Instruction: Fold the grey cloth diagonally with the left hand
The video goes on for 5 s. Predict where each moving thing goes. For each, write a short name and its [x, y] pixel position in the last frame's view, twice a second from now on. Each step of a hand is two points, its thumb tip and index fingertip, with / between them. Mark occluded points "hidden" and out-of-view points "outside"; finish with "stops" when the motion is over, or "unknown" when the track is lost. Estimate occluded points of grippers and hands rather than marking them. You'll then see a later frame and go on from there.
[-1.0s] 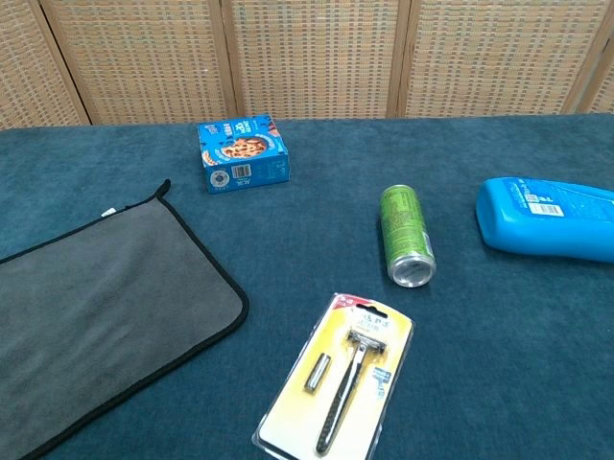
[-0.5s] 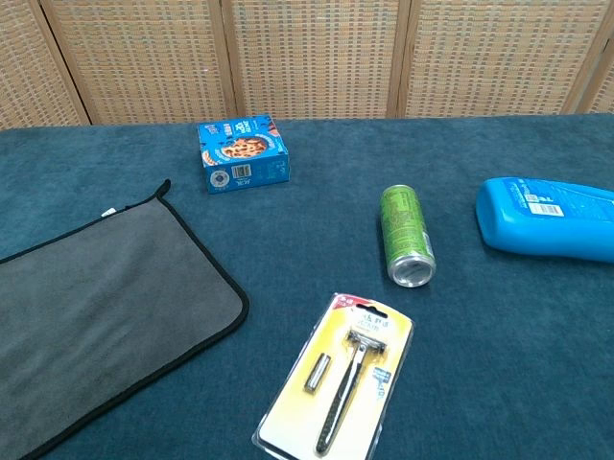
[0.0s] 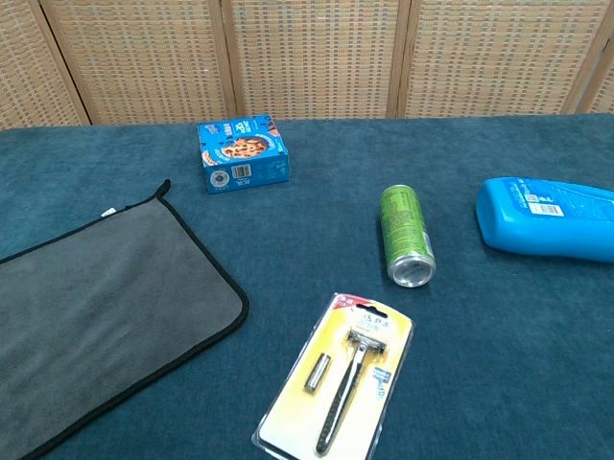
left robot hand: outside outside outside [0, 379]/[1, 298] [0, 436]/[4, 353] [0, 458]/[21, 379] [0, 458]/[39, 378] [0, 458]/[53, 381] [0, 458]/[59, 380] [0, 451]/[57, 383] [0, 441]/[30, 409]

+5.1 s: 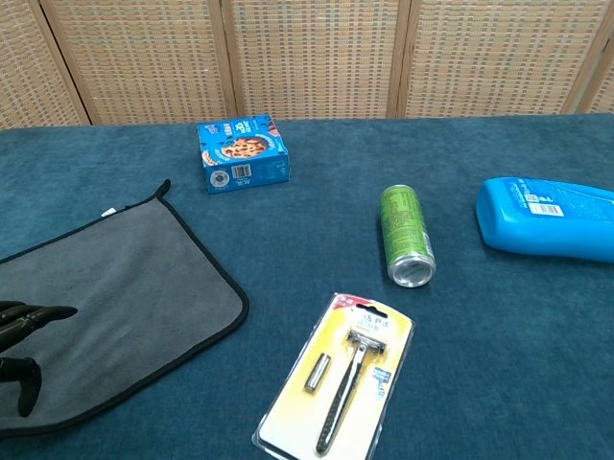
grey and green cloth: [96, 310] [98, 308] [102, 298] [107, 285] [113, 273] [117, 264] [123, 247] [123, 250] [126, 257] stops
left robot hand: [0, 439]/[23, 415] [5, 408]/[10, 398] [32, 331]/[38, 319] [62, 264]/[70, 251] [96, 226]/[104, 214] [112, 218]/[119, 205] [133, 192]/[140, 179] [142, 198]/[148, 186] [141, 196]/[161, 145] [122, 186]/[133, 126] [7, 256]/[15, 146]

